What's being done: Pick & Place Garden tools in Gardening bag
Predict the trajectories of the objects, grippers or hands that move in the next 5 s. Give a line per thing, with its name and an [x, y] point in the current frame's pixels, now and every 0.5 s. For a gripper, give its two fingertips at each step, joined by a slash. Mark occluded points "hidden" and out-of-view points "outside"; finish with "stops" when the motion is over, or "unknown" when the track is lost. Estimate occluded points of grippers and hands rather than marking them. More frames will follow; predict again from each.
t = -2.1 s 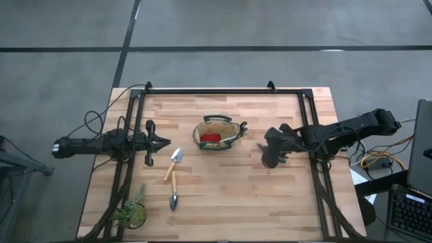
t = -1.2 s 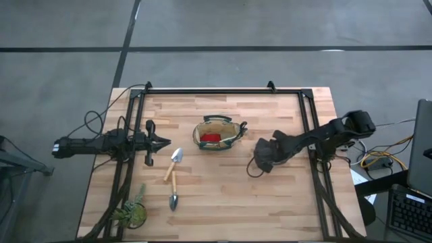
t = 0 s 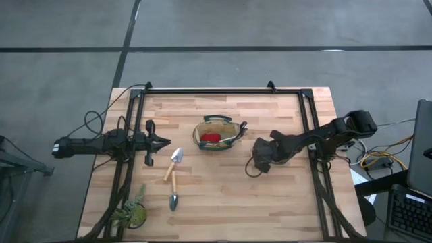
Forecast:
green pruning shears: hidden [273, 157] [253, 166] [238, 174] [230, 176] [222, 179] [215, 180] [214, 175] stops
robot's left gripper: [171, 142]/[171, 144] [171, 142]/[171, 144] [171, 142]/[171, 144] [171, 142]/[171, 144] [171, 142]/[171, 144] [171, 141]/[171, 142] [171, 142]/[170, 144] [178, 146]/[175, 153] [197, 152]/[195, 161] [211, 158]/[209, 168] [213, 160]/[210, 170]
robot's right gripper: [263, 151]/[263, 150] [256, 156]/[256, 156] [241, 163]/[241, 163] [225, 166]/[225, 166] [220, 168]/[220, 168] [216, 171]/[216, 171] [212, 170]/[212, 170] [209, 165]/[209, 165] [207, 161]/[207, 161] stops

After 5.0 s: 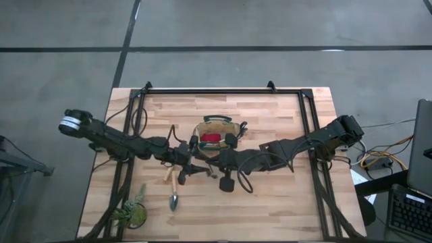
green pruning shears: [212, 173] [213, 174] [208, 169] [197, 154] [188, 134] [187, 125] [195, 126] [198, 124] stops
robot's left gripper: [213, 160]/[210, 170] [212, 164]/[211, 165] [209, 161]/[209, 161] [191, 145]/[191, 145] [179, 123]/[179, 123] [179, 115]/[179, 115] [190, 111]/[190, 111] [194, 109]/[194, 109] stops
robot's right gripper: [207, 161]/[207, 161] [207, 162]/[207, 162] [211, 171]/[211, 169] [218, 186]/[217, 182] stops

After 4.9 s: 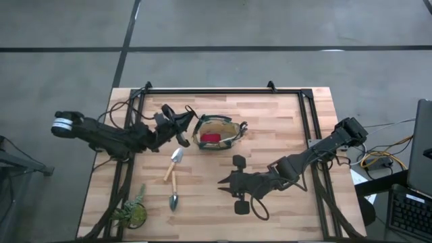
green pruning shears: [198, 124] [196, 124] [189, 120] [197, 124] [203, 126] [207, 127] [209, 128] [196, 127] [194, 129] stops
robot's left gripper: [195, 111]/[195, 111] [188, 110]/[188, 110] [185, 110]/[185, 110] [195, 114]/[195, 114] [205, 116]/[205, 116] [203, 115]/[203, 115] [201, 117]/[201, 118] [182, 115]/[182, 115] [183, 119]/[183, 119] [193, 126]/[194, 127] [195, 133]/[196, 137]

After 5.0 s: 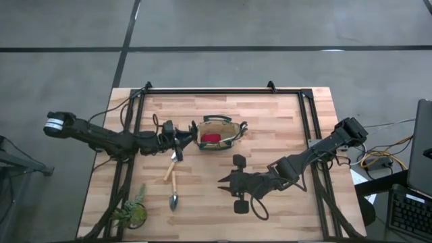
wide trowel with wooden handle: [173, 163] [173, 163] [173, 163] [174, 163] [176, 163] [180, 167] [184, 181] [187, 195] stops
robot's left gripper: [195, 132]/[196, 136] [186, 146]/[188, 152] [175, 153]/[178, 158] [173, 160]/[176, 165] [172, 161]/[174, 163] [181, 163]/[182, 166] [191, 181]/[190, 183] [187, 193]/[184, 196] stops
robot's right gripper: [218, 187]/[218, 183] [220, 188]/[220, 184] [220, 188]/[220, 184] [221, 188]/[221, 185] [221, 188]/[221, 184] [221, 188]/[221, 185] [218, 190]/[218, 187] [207, 190]/[206, 183] [204, 195]/[203, 185] [201, 195]/[200, 186] [196, 197]/[195, 191]

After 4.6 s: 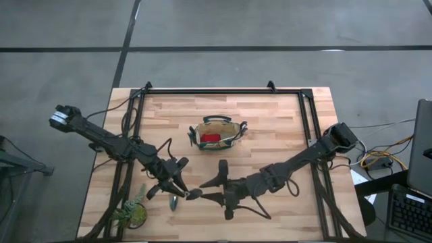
wide trowel with wooden handle: [187, 195] [188, 196] [189, 196] [201, 189] [210, 166] [216, 155] [217, 151] [216, 150] [215, 149] [212, 148] [212, 147]
robot's left gripper: [187, 193]/[184, 196] [187, 193]/[184, 196] [187, 193]/[184, 196] [195, 180]/[190, 189] stops
robot's right gripper: [200, 196]/[199, 188] [196, 196]/[195, 191] [196, 196]/[196, 196] [200, 191]/[200, 191] [208, 165]/[209, 165] [211, 151]/[211, 151] [213, 149]/[213, 149] [212, 150]/[212, 150] [211, 148]/[211, 148] stops

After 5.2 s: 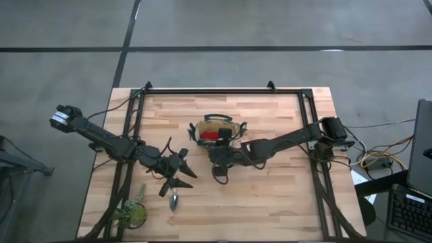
robot's left gripper: [197, 178]/[193, 187] [191, 185]/[187, 194] [181, 190]/[179, 199] [180, 201]/[179, 210] [178, 199]/[179, 207] [177, 197]/[179, 205] [175, 198]/[176, 207] [164, 186]/[166, 194] [160, 184]/[162, 192] [159, 185]/[161, 192] [163, 192]/[165, 199]
robot's right gripper: [208, 150]/[209, 146] [207, 166]/[207, 158] [209, 177]/[209, 170] [210, 180]/[210, 173] [210, 180]/[210, 174] [210, 180]/[210, 174] [210, 180]/[210, 175] [211, 180]/[211, 177] stops

